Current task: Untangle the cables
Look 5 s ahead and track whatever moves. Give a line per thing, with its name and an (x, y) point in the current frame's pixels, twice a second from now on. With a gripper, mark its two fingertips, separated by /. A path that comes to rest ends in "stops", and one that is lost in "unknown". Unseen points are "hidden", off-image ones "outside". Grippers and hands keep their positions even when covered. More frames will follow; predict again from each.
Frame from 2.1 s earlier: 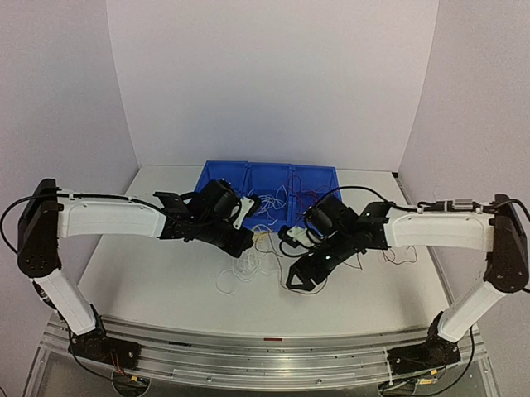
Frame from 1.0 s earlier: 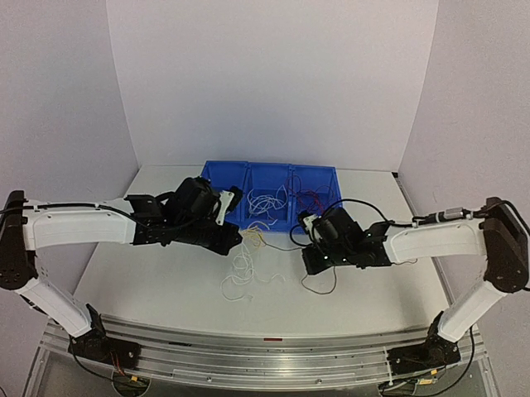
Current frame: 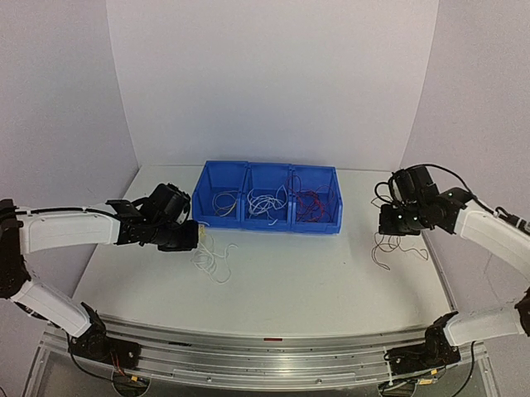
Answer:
red cable: (394, 245) (398, 250) (397, 249) (393, 248) (393, 249) (386, 238) (365, 205) (332, 161) (317, 191) (314, 200) (313, 203)
yellow cable: (202, 235) (210, 250) (211, 252) (211, 252) (211, 252) (210, 250) (209, 250) (207, 255) stops
robot's left gripper: (196, 241)/(196, 241) (205, 256)/(205, 256) (205, 258)/(206, 258) (205, 258)/(206, 258) (205, 259)/(205, 259) (203, 256)/(204, 256) (201, 254)/(202, 254) (195, 260)/(202, 260) (182, 257)/(212, 253) (177, 256)/(208, 251) (177, 253)/(209, 248)
robot's right gripper: (384, 224)/(384, 224) (397, 244)/(398, 244) (390, 239)/(407, 244) (390, 232)/(414, 240) (379, 242)/(403, 249) (388, 237)/(388, 237) (376, 173)/(376, 173) (332, 142)/(332, 142) (320, 176)/(320, 176) (317, 185)/(317, 185) (312, 191)/(318, 190)

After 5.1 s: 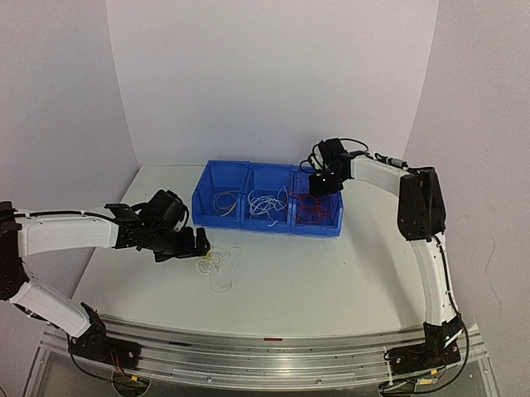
white cable: (217, 267) (217, 267) (217, 268) (216, 269) (240, 258) (277, 240) (296, 228) (294, 222) (279, 208) (268, 198) (266, 198)
yellow cable: (209, 258) (209, 258) (209, 258) (206, 258) (195, 254) (179, 249) (165, 241) (152, 230) (151, 233) (151, 237) (152, 239)
robot's left gripper: (177, 252)/(209, 247) (182, 255)/(210, 250) (195, 264)/(218, 260) (198, 261)/(220, 254) (194, 252)/(213, 243) (198, 246)/(199, 246) (126, 228)/(126, 227) (135, 219)/(135, 219) (140, 227)/(141, 226) stops
robot's right gripper: (311, 192)/(319, 191) (313, 168)/(335, 166) (265, 260)/(285, 251) (224, 287)/(243, 272) (208, 292)/(221, 276) (251, 276)/(251, 276) (375, 218)/(375, 218) (340, 182)/(340, 182) (283, 135)/(283, 135) (264, 100)/(264, 100) (270, 87)/(270, 87)

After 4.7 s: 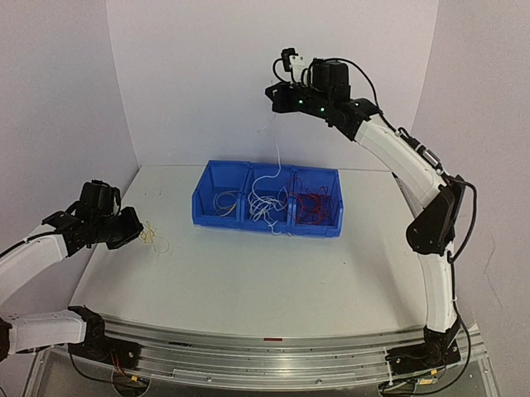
white cable: (266, 197) (266, 198) (264, 213) (256, 222) (259, 195) (265, 188) (264, 199) (264, 204) stops
yellow cable: (151, 237) (153, 241) (152, 238) (152, 238) (150, 239) (149, 239) (149, 240) (163, 222) (207, 184) (219, 189) (217, 200)
robot's left gripper: (140, 227)/(141, 227) (143, 231)/(144, 231) (141, 229)/(142, 228) (141, 229)/(141, 228) (139, 229)/(140, 228) (138, 229)/(139, 229) (137, 231)/(138, 230) (152, 221)/(153, 220) (204, 166)/(205, 165) (215, 178)/(232, 176) (200, 164)/(229, 159)
robot's right gripper: (267, 92)/(267, 92) (263, 98)/(263, 98) (267, 167)/(267, 167) (261, 119)/(261, 119) (258, 80)/(258, 80) (277, 63)/(277, 63) (271, 152)/(271, 152) (265, 184)/(277, 177) (295, 166)/(316, 155) (340, 207)/(363, 202) (359, 216)/(390, 221)

